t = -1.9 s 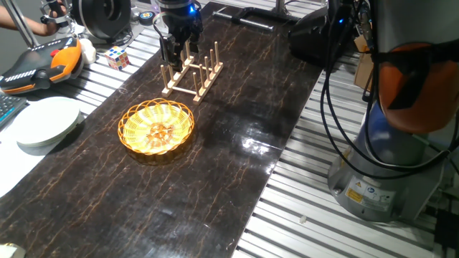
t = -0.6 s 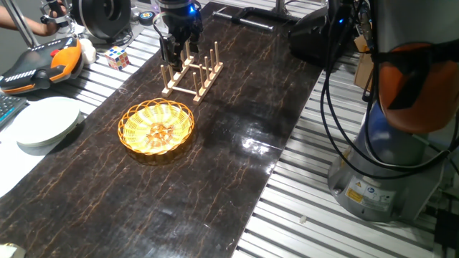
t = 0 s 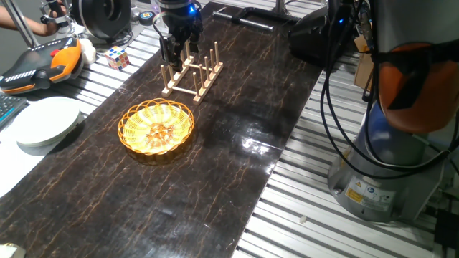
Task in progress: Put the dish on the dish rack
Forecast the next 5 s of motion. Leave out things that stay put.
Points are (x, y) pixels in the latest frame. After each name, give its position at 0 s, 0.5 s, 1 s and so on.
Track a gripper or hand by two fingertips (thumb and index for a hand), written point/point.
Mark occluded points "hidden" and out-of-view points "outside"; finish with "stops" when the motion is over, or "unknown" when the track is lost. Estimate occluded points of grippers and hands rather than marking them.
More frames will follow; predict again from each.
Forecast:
human hand: (55, 14)/(65, 9) (55, 14)/(65, 9) (55, 14)/(65, 9) (55, 14)/(65, 9) (55, 14)/(65, 9) (55, 13)/(64, 7) outside outside outside outside (43, 7)/(54, 12)
gripper: (178, 70)/(195, 52) (178, 70)/(195, 52) (184, 70)/(192, 57) (188, 66)/(189, 63) (189, 65)/(189, 65) (189, 65)/(189, 65) (188, 65)/(188, 65) (188, 66)/(188, 66) (182, 79)/(186, 76) (178, 92)/(191, 85) (180, 104)/(193, 97)

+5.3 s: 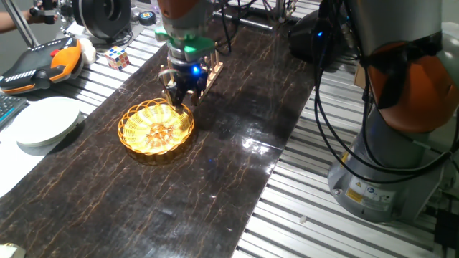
yellow woven basket dish: (156, 127) (156, 127) (156, 127) (156, 127) (156, 127) (156, 127) (155, 127) (156, 127) (156, 127) (159, 118) (161, 103)
human hand: (43, 11)/(55, 16) (42, 13)/(56, 19) (42, 14)/(55, 20) (41, 9)/(55, 15) (40, 5)/(54, 11) (40, 6)/(54, 13) (39, 8)/(53, 14) (38, 5)/(51, 11) (36, 1)/(49, 7) (33, 0)/(45, 2) outside
gripper: (181, 113)/(194, 106) (178, 118)/(192, 111) (179, 118)/(193, 111) (178, 117)/(193, 110) (178, 118)/(193, 110) (178, 119)/(192, 112) (179, 123)/(190, 117) (182, 119)/(185, 118) (181, 111)/(183, 110) (182, 97)/(184, 97) (182, 80)/(184, 79)

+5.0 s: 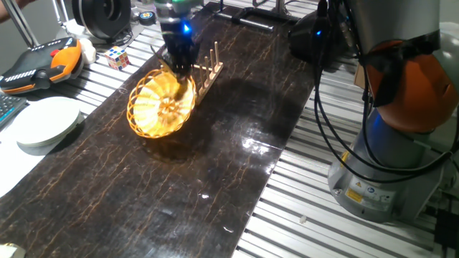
yellow woven basket dish: (161, 103) (165, 99) (169, 94) (172, 92) (176, 90) (175, 91) (175, 88) (178, 78) (183, 54) (193, 37) (203, 32)
gripper: (183, 82)/(184, 81) (182, 75)/(184, 74) (184, 71)/(186, 70) (186, 65)/(188, 63) (189, 62)/(190, 60) (188, 62)/(190, 61) (188, 62)/(190, 60) (190, 50)/(191, 48) (193, 22)/(194, 20) (203, 6)/(203, 4) (213, 0)/outside

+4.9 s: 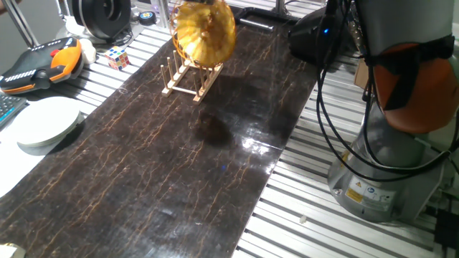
yellow woven basket dish: (203, 32) (202, 32) (200, 32) (200, 26) (199, 19) (200, 11) (201, 5) (199, 6) (197, 9) (196, 13) (195, 16)
gripper: (212, 1)/outside (211, 2)/(212, 0) (210, 3)/(212, 1) (210, 3)/(211, 1) outside outside outside outside outside outside outside

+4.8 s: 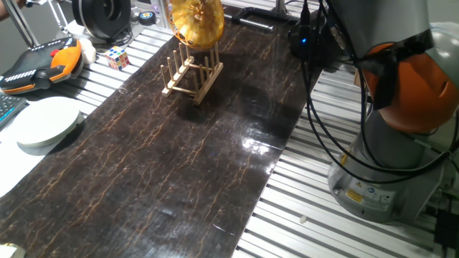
yellow woven basket dish: (195, 16) (195, 16) (194, 17) (195, 19) (195, 20) (195, 20) (194, 21) (193, 23) stops

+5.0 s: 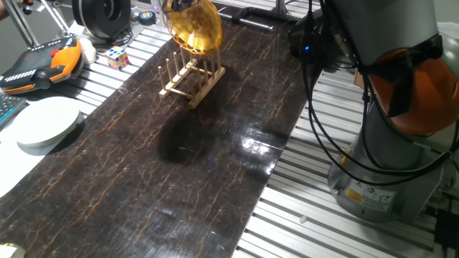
yellow woven basket dish: (193, 25) (194, 29) (193, 33) (191, 35) (195, 38) (199, 39) (197, 42) (195, 45) (195, 47) (195, 50) (196, 53)
gripper: outside (199, 2)/outside (199, 7)/(200, 5) (199, 15)/(199, 13) (197, 16)/(200, 10) (197, 17)/(200, 9) (196, 19)/(200, 11) (195, 26)/(201, 16) (191, 30)/(200, 18) (191, 35)/(200, 23) (191, 39)/(201, 27)

